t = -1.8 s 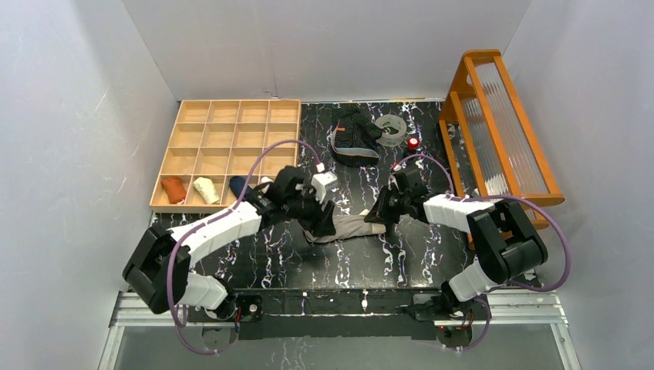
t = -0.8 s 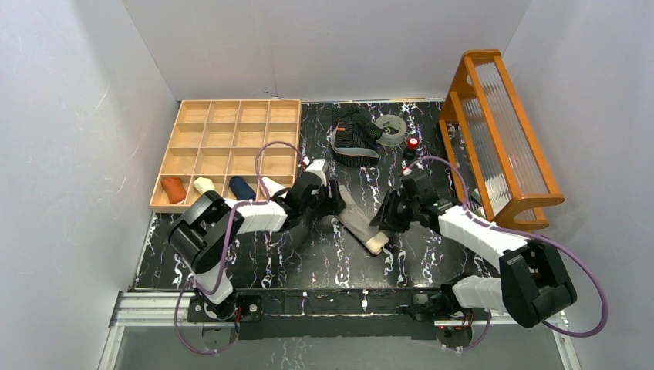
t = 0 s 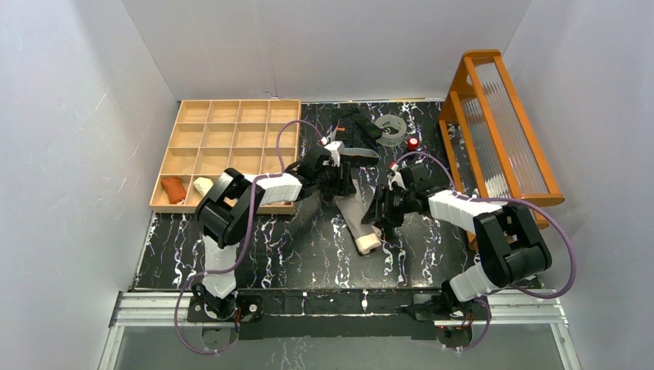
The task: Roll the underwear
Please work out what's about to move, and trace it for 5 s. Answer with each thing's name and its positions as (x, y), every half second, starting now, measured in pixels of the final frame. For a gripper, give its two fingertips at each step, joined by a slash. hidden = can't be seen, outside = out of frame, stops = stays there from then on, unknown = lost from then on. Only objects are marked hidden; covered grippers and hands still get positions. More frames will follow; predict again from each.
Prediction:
robot's left gripper: (342, 189)/(355, 190) (345, 185)/(359, 187) (334, 211)/(348, 212) (342, 224)/(356, 224) (348, 220)/(361, 219) (349, 218)/(362, 217) (349, 220)/(362, 219) (348, 222)/(360, 221) (346, 223)/(358, 222) (342, 235)/(354, 238) (329, 221)/(343, 223)
robot's right gripper: (362, 221)/(374, 225) (365, 226)/(375, 232) (367, 218)/(374, 223) (367, 222)/(370, 225) (365, 227)/(366, 227) (364, 237)/(368, 241) (360, 226)/(363, 231) (364, 228)/(370, 232) (363, 235)/(366, 237) (360, 234)/(364, 237) (352, 227)/(359, 231)

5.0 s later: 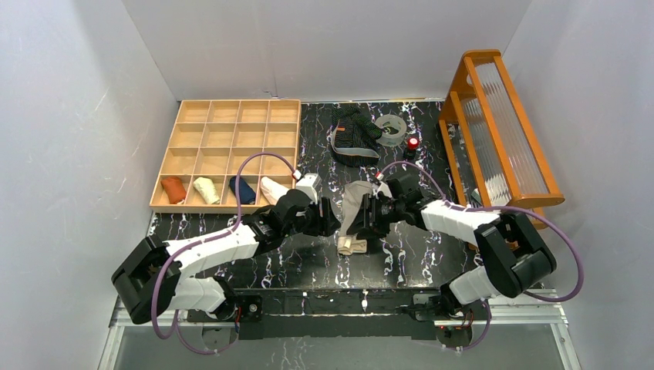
robot's left gripper: (325, 222)/(340, 224) (326, 223)/(341, 225) (332, 236)/(346, 239) (338, 239)/(351, 242) (339, 240)/(352, 243) (345, 241)/(356, 243) (348, 242)/(359, 243) (337, 240)/(351, 242) (349, 231)/(363, 239) (346, 240)/(357, 248) (348, 240)/(351, 243)
robot's right gripper: (347, 232)/(356, 237) (353, 234)/(353, 234) (364, 243)/(364, 243) (361, 229)/(372, 233) (362, 229)/(376, 238) (362, 239)/(368, 243) (360, 236)/(368, 243) (366, 234)/(374, 238) (365, 234)/(367, 236) stops

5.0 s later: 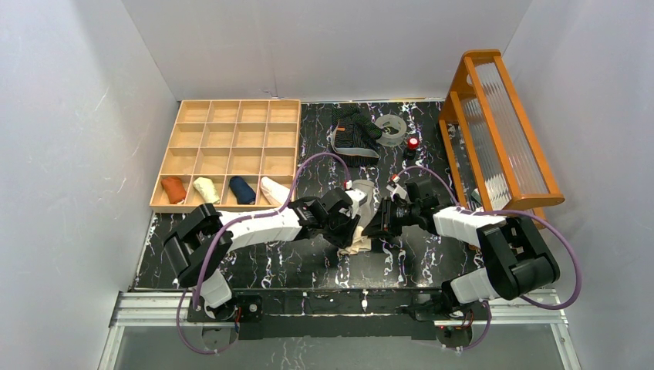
robot's left gripper: (346, 240)/(351, 243) (350, 237)/(351, 238) (348, 225)/(350, 226) stops

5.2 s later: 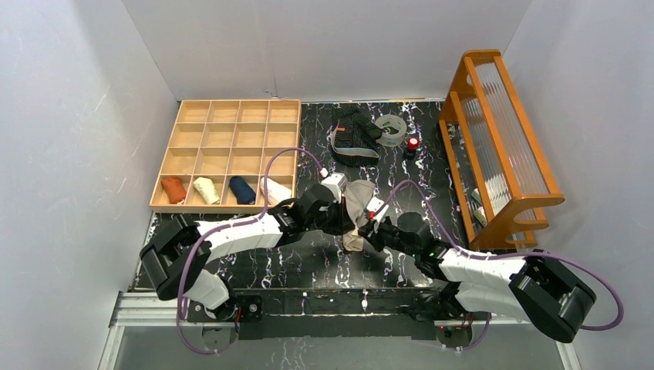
grey underwear with cream waistband: (357, 213) (356, 214) (356, 215) (353, 216) (347, 217) stops
robot's left gripper: (353, 225)/(354, 225) (352, 225)/(354, 225) (352, 228)/(354, 229) (352, 231)/(359, 233) (322, 213)/(340, 216) (310, 230)/(328, 233) (307, 235)/(325, 238) (304, 227)/(322, 230) (302, 229)/(322, 234) (313, 217)/(332, 225) (321, 226)/(326, 229)
robot's right gripper: (357, 230)/(357, 230) (352, 237)/(352, 237) (350, 245)/(354, 237) (357, 226)/(369, 221) (350, 216)/(363, 220) (344, 229)/(354, 233) (337, 223)/(340, 224) (321, 221)/(329, 221) (312, 211)/(323, 212) (350, 203)/(361, 207) (352, 223)/(361, 227)

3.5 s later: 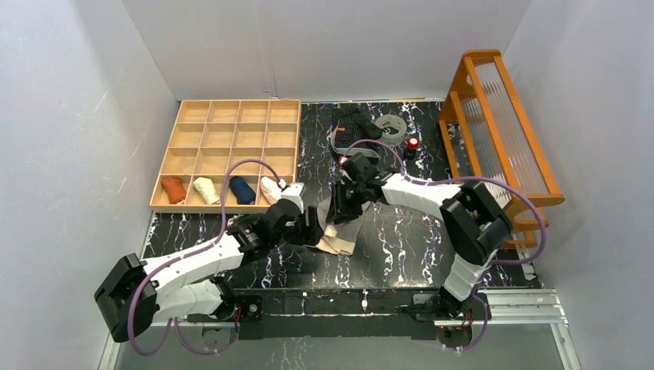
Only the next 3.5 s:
robot's left gripper: (305, 229)/(323, 232) (301, 228)/(320, 231) (310, 217)/(330, 224) (318, 224)/(329, 230) (328, 219)/(330, 220) (343, 205)/(345, 205) (348, 198)/(350, 198) (348, 200)/(349, 200)
robot's right gripper: (327, 221)/(334, 222) (309, 216)/(319, 217) (346, 190)/(357, 193) (353, 219)/(363, 223) (347, 229)/(357, 232) (339, 242)/(356, 236) (328, 229)/(355, 225) (338, 230)/(366, 235)

